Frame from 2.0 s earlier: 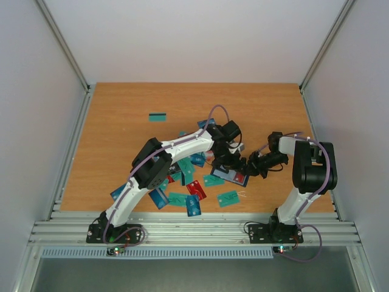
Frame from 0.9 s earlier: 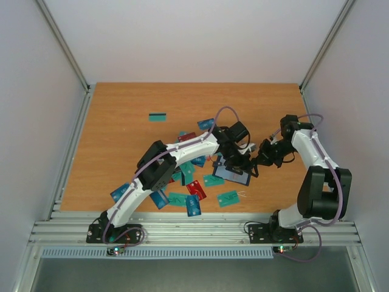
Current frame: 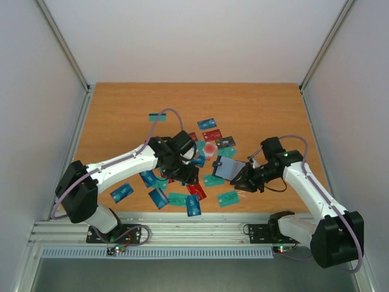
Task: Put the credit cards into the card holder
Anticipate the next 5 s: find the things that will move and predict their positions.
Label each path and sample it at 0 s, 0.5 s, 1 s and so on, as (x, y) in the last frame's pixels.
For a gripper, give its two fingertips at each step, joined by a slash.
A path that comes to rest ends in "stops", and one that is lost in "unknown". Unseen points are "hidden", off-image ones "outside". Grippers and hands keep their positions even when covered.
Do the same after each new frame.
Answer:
blue VIP card: (193, 206) (193, 206) (193, 206) (193, 206) (192, 206) (192, 203) (198, 187) (207, 143) (207, 121) (209, 117) (215, 117)
robot's left gripper: (184, 178)/(197, 182) (185, 188)/(194, 190) (187, 192)/(195, 194) (187, 196)/(195, 198) (188, 196)/(195, 199) (188, 197)/(196, 199) (191, 168)/(203, 172) (182, 144)/(194, 144) (196, 124)/(201, 122) (206, 116)/(206, 116) (212, 116)/(213, 116)
robot's right gripper: (231, 183)/(235, 187) (218, 204)/(224, 209) (204, 211)/(211, 216) (196, 210)/(204, 216) (193, 210)/(198, 215) (193, 211)/(193, 212) (200, 196)/(201, 196) (216, 149)/(216, 149) (212, 130)/(212, 130) (210, 123)/(213, 127) (219, 120)/(220, 122)

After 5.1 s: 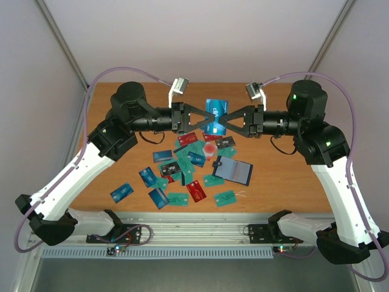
blue VIP card: (216, 117) (221, 123) (243, 155) (242, 163) (240, 167) (239, 169) stops
robot's left gripper: (213, 117)/(213, 117) (218, 121)/(219, 120) (218, 140)/(224, 139) (223, 158)/(224, 158) (223, 162)/(223, 162) (222, 164)/(223, 164) stops
robot's right gripper: (220, 121)/(221, 122) (222, 124)/(222, 124) (243, 155)/(243, 155) (242, 163)/(242, 163) (239, 165)/(239, 165) (238, 169)/(239, 169) stops

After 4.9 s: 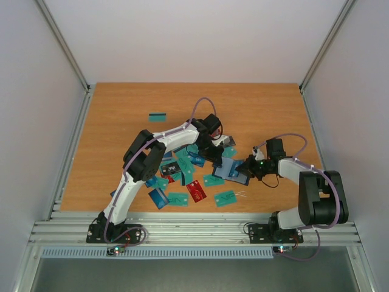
blue VIP card: (236, 169) (234, 168) (233, 168) (232, 168) (231, 168) (229, 169) (226, 169) (228, 169) stops
robot's left gripper: (220, 164)/(221, 164) (216, 161)/(222, 163) (210, 159)/(218, 163) (211, 161)/(215, 163) (211, 161)/(214, 163) (212, 162)/(214, 163) (212, 162)/(214, 163) (212, 163)/(214, 163) stops
robot's right gripper: (236, 169)/(236, 169) (235, 168)/(235, 169) (234, 168)/(234, 169) (233, 168)/(233, 168) (231, 168)/(231, 168) (229, 170)/(229, 170) (225, 168)/(226, 169) (227, 167)/(231, 172) (227, 172)/(234, 178) (227, 170)/(235, 175) (229, 171)/(237, 175)

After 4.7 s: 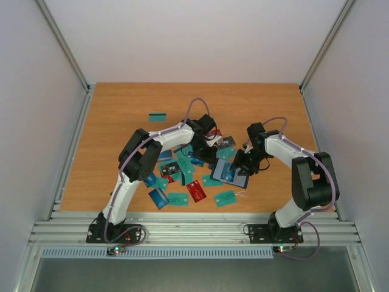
blue VIP card: (229, 172) (226, 171) (224, 171) (222, 170) stops
robot's left gripper: (213, 164)/(215, 165) (213, 164)/(215, 165) (214, 165)/(215, 165) (213, 165)/(215, 165) (211, 159)/(220, 162) (217, 160)/(225, 161) (216, 166)/(223, 167) stops
robot's right gripper: (230, 170)/(238, 174) (227, 171)/(234, 175) (224, 170)/(231, 173) (221, 169)/(228, 172) (223, 164)/(231, 167) (224, 166)/(229, 169) (225, 170)/(226, 171) stops

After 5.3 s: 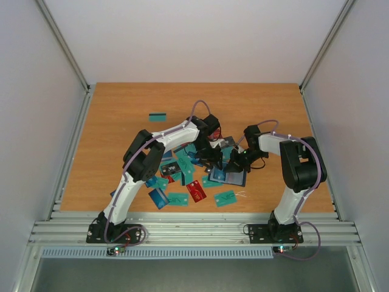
dark blue card holder: (228, 174) (228, 174) (228, 174) (226, 174) (229, 174) (230, 174) (231, 173) (240, 179) stops
robot's left gripper: (213, 169)/(221, 170) (214, 169)/(222, 170) (215, 169)/(220, 170) (221, 168)/(224, 168) (224, 167)/(225, 167) (226, 165)/(227, 166) (227, 167)/(231, 169) (244, 178)/(250, 178) (243, 169)/(252, 170) (224, 172)/(231, 174) (215, 174)/(221, 176)
robot's right gripper: (225, 171)/(225, 171) (224, 171)/(225, 171) (224, 171)/(225, 171) (225, 171)/(226, 171) (227, 170)/(228, 170) (238, 165)/(239, 165) (247, 169)/(248, 170) (250, 166)/(252, 167) (257, 162)/(261, 164) (243, 173)/(245, 175) (239, 181)/(240, 182)

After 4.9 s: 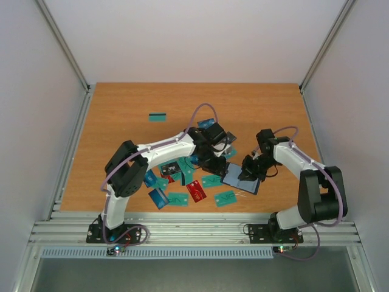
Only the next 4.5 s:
blue card with stripe: (159, 198) (159, 198) (159, 198) (159, 198) (159, 199) (162, 201) (164, 204) stops
robot's left gripper: (218, 173)/(224, 175) (184, 175)/(193, 178) (149, 182)/(162, 182) (154, 184)/(165, 185) (153, 188)/(164, 188) (156, 194)/(167, 195) (159, 199)/(169, 201) (155, 193)/(168, 195) (154, 192)/(164, 194) (157, 195)/(167, 197)
robot's right gripper: (238, 178)/(240, 179) (242, 184)/(244, 185) (228, 189)/(230, 190) (226, 191)/(229, 192) (231, 197)/(234, 197) (230, 197)/(233, 198) (225, 198)/(229, 199) (213, 201)/(218, 203) (208, 202)/(213, 204) (203, 204)/(208, 206)

